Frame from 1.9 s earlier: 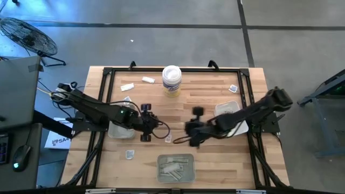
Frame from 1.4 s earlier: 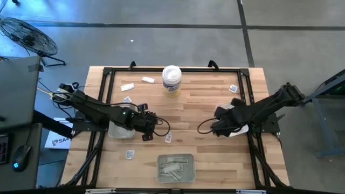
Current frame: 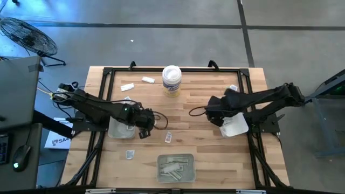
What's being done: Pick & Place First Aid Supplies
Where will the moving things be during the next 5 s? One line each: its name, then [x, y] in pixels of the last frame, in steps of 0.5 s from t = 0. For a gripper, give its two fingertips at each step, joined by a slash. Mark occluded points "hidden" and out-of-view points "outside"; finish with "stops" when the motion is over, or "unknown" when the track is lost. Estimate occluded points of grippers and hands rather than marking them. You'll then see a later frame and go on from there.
white packet with blue print: [153, 123] [152, 123] [152, 125] [151, 125] [151, 125] [155, 126] [164, 129] stops
robot's left gripper: [147, 117]/[149, 123] [148, 114]/[150, 119] [147, 119]/[148, 123] [146, 119]/[146, 123] [145, 120]/[145, 123] [145, 121]/[145, 123] [157, 128]/[157, 131] [155, 125]/[155, 128] [156, 125]/[156, 128] [153, 125]/[154, 127] [156, 127]/[156, 129]
robot's right gripper: [220, 108]/[222, 104] [201, 115]/[203, 111] [199, 113]/[200, 109] [197, 112]/[199, 108] stops

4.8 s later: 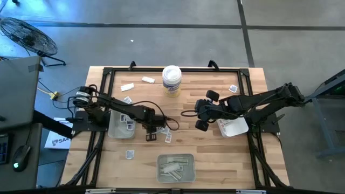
robot's left gripper: [154, 126]/[154, 128] [155, 125]/[155, 128] [155, 127]/[155, 128] [154, 126]/[154, 126] [162, 117]/[162, 117] [165, 118]/[165, 118] [164, 117]/[164, 117] [164, 114]/[164, 114] [162, 111]/[162, 111] [165, 110]/[165, 110] [165, 110]/[165, 110]
robot's right gripper: [195, 111]/[197, 107] [195, 111]/[197, 107] [195, 111]/[197, 107] [195, 112]/[197, 107] [182, 121]/[183, 117] [171, 118]/[173, 114] [171, 118]/[173, 114] [169, 118]/[173, 113] [167, 117]/[169, 114] [166, 116]/[169, 112] [169, 113]/[170, 111]

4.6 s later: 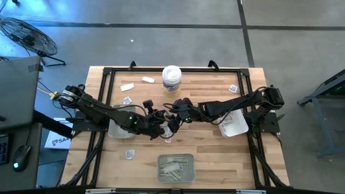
robot's left gripper: [165, 110]/[165, 110] [165, 110]/[165, 110] [163, 110]/[163, 110] [153, 108]/[153, 108] [151, 107]/[151, 107] [150, 110]/[150, 110] [151, 113]/[151, 113] [151, 114]/[151, 114] [157, 121]/[157, 121] [160, 126]/[160, 126] [160, 126]/[160, 126]
robot's right gripper: [166, 116]/[169, 111] [169, 112]/[170, 111] [173, 113]/[174, 113] [171, 129]/[171, 125] [173, 124]/[172, 121] [172, 124]/[172, 122] [172, 124]/[172, 124] [192, 126]/[192, 126] [224, 121]/[224, 121] [228, 121]/[228, 121] [228, 118]/[229, 117]

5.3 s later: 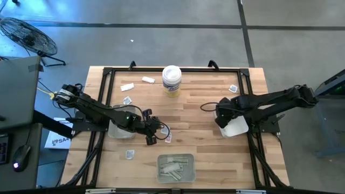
white packet with blue print: [165, 129] [165, 129] [167, 129] [169, 123] [170, 120] [170, 120] [170, 120] [169, 119] [169, 118] [171, 119] hidden
robot's left gripper: [160, 126]/[160, 126] [163, 130]/[163, 130] [165, 133]/[165, 133] [171, 124]/[171, 124] [166, 124]/[166, 124] [162, 123]/[162, 123] [162, 123]/[162, 123] [162, 124]/[162, 124] [162, 123]/[162, 123] [161, 125]/[161, 125] [167, 120]/[167, 122]
robot's right gripper: [225, 117]/[228, 114] [197, 118]/[198, 114] [182, 130]/[182, 125] [179, 131]/[179, 126] [175, 118]/[176, 114] [173, 118]/[174, 114] [172, 117]/[173, 113] [172, 119]/[173, 117] [175, 117]/[175, 116] [174, 116]/[174, 116] [177, 120]/[177, 119]

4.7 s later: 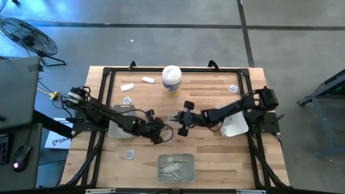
white packet with blue print: [172, 119] hidden hidden hidden hidden hidden hidden hidden hidden [129, 126] [129, 126]
robot's left gripper: [164, 123]/[164, 123] [172, 123]/[172, 128] [177, 117]/[179, 123] [180, 120]/[180, 120] [173, 116]/[173, 116] [142, 117]/[142, 117] [127, 116]/[127, 116] [128, 116]/[128, 117] [133, 116]/[135, 121] [146, 100]/[149, 105] [145, 97]/[148, 101]
robot's right gripper: [174, 117]/[174, 117] [181, 120]/[181, 120] [182, 119]/[182, 119] [182, 119]/[182, 119] [178, 125]/[180, 120] [175, 124]/[178, 118] [174, 122]/[177, 116] [172, 133]/[173, 126] [173, 138]/[172, 131] [169, 136]/[167, 130] [170, 133]/[168, 129]

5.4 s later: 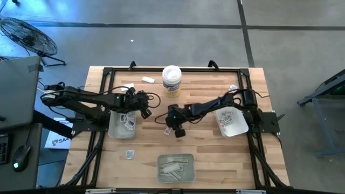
white packet with red print: [168, 130] [170, 124] [175, 119] hidden hidden hidden [225, 117] stops
robot's left gripper: [146, 97]/[149, 102] [147, 96]/[150, 100] [148, 97]/[151, 101] [148, 99]/[151, 103] [151, 99]/[154, 103] [154, 101]/[157, 105] [154, 99]/[157, 103] [155, 103]/[158, 107] stops
robot's right gripper: [171, 126]/[170, 121] [173, 121]/[173, 120] [173, 118]/[173, 117] [194, 116]/[194, 116] [226, 111]/[226, 111] [230, 117]/[231, 115] [229, 95]/[233, 92] [226, 90]/[231, 88] [230, 88]/[235, 88] stops

